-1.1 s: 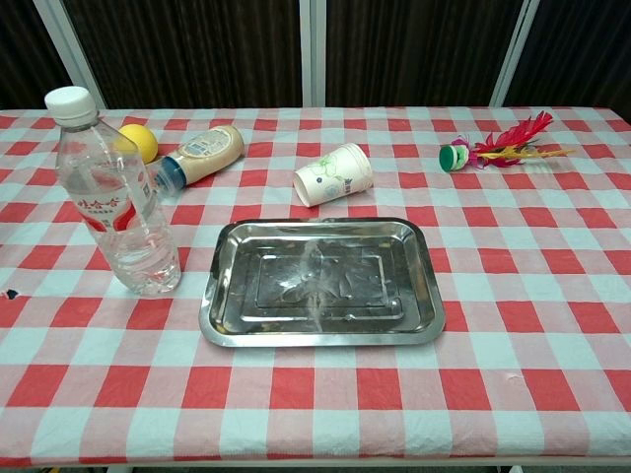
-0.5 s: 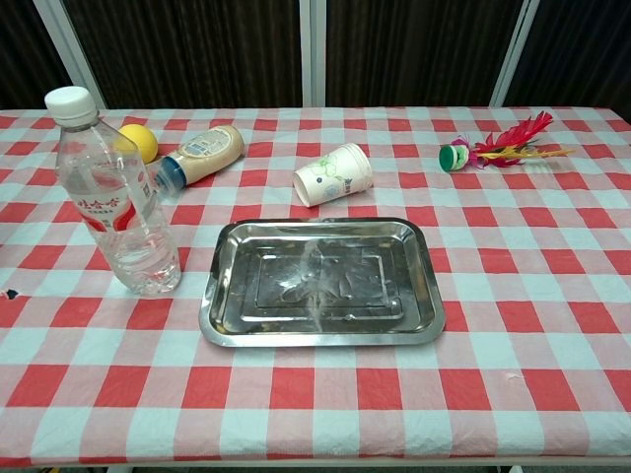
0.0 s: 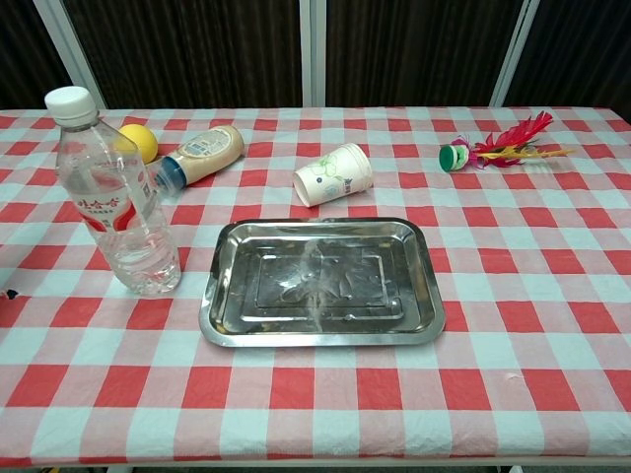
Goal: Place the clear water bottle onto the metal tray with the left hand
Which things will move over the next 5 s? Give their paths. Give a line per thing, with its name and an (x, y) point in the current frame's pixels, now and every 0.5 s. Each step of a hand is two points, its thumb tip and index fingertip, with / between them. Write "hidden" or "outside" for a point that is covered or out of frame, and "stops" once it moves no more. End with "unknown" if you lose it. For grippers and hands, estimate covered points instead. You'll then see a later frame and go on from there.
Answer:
clear water bottle: (115, 196) (115, 196) (117, 196) (123, 194) (114, 187) (114, 122) (120, 13) (125, 17) (115, 66) (137, 70) (142, 64)
left robot hand: outside (46, 220)/(26, 131) (114, 221)/(93, 132) (159, 227)/(144, 148) (160, 197)/(144, 148) (160, 178)/(136, 134) outside outside (160, 49)/(132, 13) (183, 54)/(154, 19) (188, 49)/(160, 13)

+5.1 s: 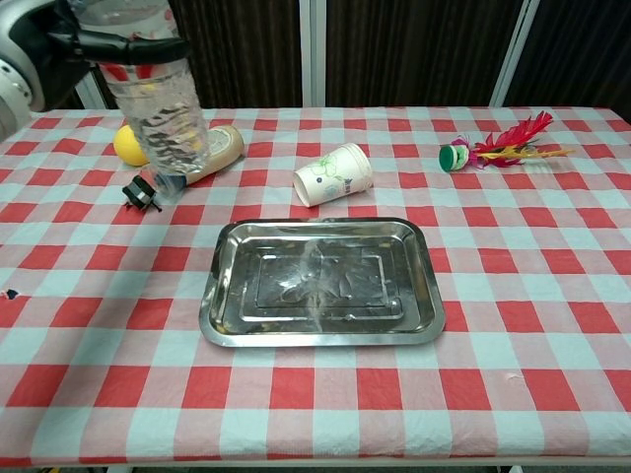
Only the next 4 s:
clear water bottle: (142, 62) (166, 99) (222, 146) (243, 175) (246, 193) (251, 197) (255, 203) stops
left robot hand: (188, 47)/(161, 12) (214, 86)/(187, 50) (271, 149)/(247, 105) (292, 184)/(273, 134) (292, 191)/(279, 136) (277, 132)/(259, 69) (243, 24)/(221, 0) outside outside

